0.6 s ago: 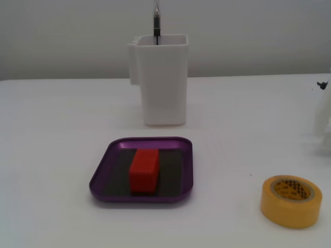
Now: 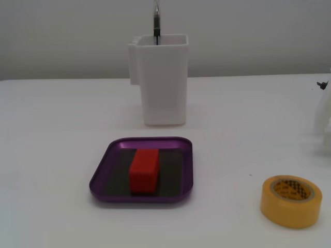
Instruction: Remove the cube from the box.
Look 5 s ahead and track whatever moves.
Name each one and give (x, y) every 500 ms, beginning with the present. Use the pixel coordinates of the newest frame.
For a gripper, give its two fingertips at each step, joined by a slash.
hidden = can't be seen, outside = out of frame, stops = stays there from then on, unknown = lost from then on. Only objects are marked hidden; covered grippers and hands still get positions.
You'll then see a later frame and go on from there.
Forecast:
red block: (144, 171) (144, 171) (144, 171) (144, 171) (144, 171) (144, 171) (157, 108) (170, 45) (193, 42) (223, 79) (252, 116)
white gripper: (318, 135)/(325, 148) (303, 89)/(317, 105) (287, 43)/(309, 63) (178, 75)/(238, 98) (121, 167)/(179, 179) (113, 165)/(168, 178) (130, 107)/(176, 120) (147, 49)/(184, 62) (172, 47)/(206, 58) (203, 82)/(235, 89) (234, 118)/(265, 120)

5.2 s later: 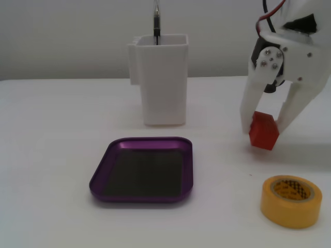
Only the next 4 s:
red block: (264, 131) (261, 135) (259, 139) stops
white gripper: (246, 132)/(277, 133) (239, 99)/(270, 108) (233, 65)/(264, 84) (256, 52)/(287, 75) (289, 96)/(322, 117) (307, 129)/(327, 144) (315, 133)/(324, 145) stops

